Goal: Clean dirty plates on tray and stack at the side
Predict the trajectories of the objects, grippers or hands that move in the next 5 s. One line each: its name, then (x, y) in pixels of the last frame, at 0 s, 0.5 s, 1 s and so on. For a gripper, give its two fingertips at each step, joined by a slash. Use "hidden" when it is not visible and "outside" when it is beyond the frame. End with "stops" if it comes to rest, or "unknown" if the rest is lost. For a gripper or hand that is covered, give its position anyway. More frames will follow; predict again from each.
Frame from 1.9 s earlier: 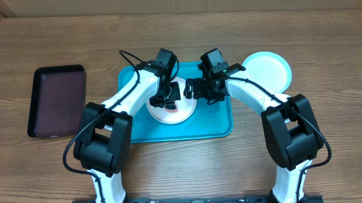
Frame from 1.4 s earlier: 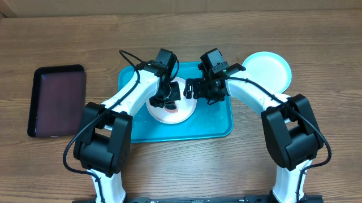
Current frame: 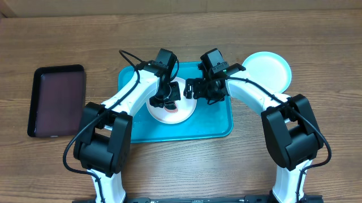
robot's right gripper: (186, 95)/(208, 96) (186, 95)/(208, 96) (186, 95)/(208, 96) (186, 95)/(208, 96) (186, 95)/(208, 96) (186, 95)/(208, 96) (184, 91)/(206, 94) (188, 98)/(197, 100) (190, 103)/(191, 103) stops

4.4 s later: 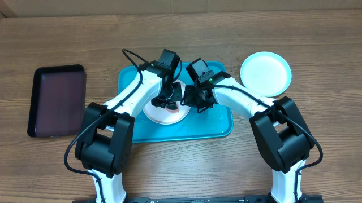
white plate: (166, 101) (166, 101) (166, 101) (166, 101) (166, 101) (166, 101) (166, 101) (166, 101) (173, 91) (163, 77) (165, 75)
green and pink sponge: (172, 105) (167, 105) (162, 104) (159, 104) (159, 105) (155, 106) (170, 104) (148, 107) (96, 82) (71, 98) (62, 101)
robot's left gripper: (172, 102)/(172, 102) (168, 104)/(169, 104) (150, 102)/(150, 102) (162, 99)/(162, 99) (153, 104)/(153, 104) (151, 99)/(151, 99) (177, 103)/(177, 103) (145, 103)/(145, 103) (92, 78)/(92, 78) (68, 95)/(68, 95) (54, 102)/(54, 102)
robot's right gripper: (191, 103)/(191, 103) (191, 103)/(191, 103) (191, 103)/(191, 103) (191, 103)/(191, 103) (191, 103)/(191, 103) (191, 103)/(191, 103) (191, 103)/(191, 103) (191, 103)/(192, 103) (199, 89)/(199, 89) (186, 76)/(186, 76) (176, 70)/(176, 70)

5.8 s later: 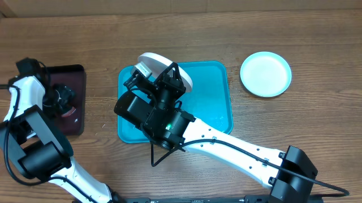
white plate: (165, 74) (178, 80) (225, 71) (271, 69) (265, 73) stops
robot's left gripper: (57, 116)/(72, 100) (47, 97)/(64, 73) (59, 106)/(75, 82) (74, 100)/(93, 78) stops
robot's right gripper: (178, 67)/(178, 67) (203, 71)/(203, 71) (278, 73)/(278, 73) (291, 80)/(293, 81) (283, 87)/(291, 94) (278, 94)/(300, 115) (276, 95)/(298, 115) (266, 87)/(291, 101) (264, 106)/(291, 108) (261, 108)/(286, 105) (267, 109)/(292, 108)

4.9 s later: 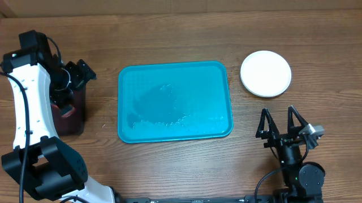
robot's left gripper: (75, 100)/(95, 79) (75, 100)/(95, 79) (75, 100)/(95, 79) (75, 100)/(95, 79) (73, 101)/(94, 80) (81, 90)/(110, 81) (93, 114)/(122, 109) (96, 121)/(125, 118) (101, 123)/(129, 121) (96, 119)/(127, 119) (95, 120)/(126, 119)
robot's right gripper: (265, 109)/(290, 108) (273, 110)/(297, 114) stops

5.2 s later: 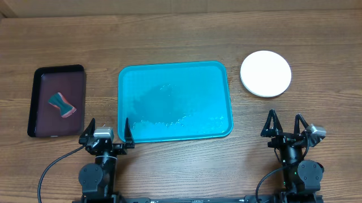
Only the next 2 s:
robot's right gripper: (272, 111)/(297, 115) (272, 110)/(297, 115) (265, 113)/(295, 113) stops

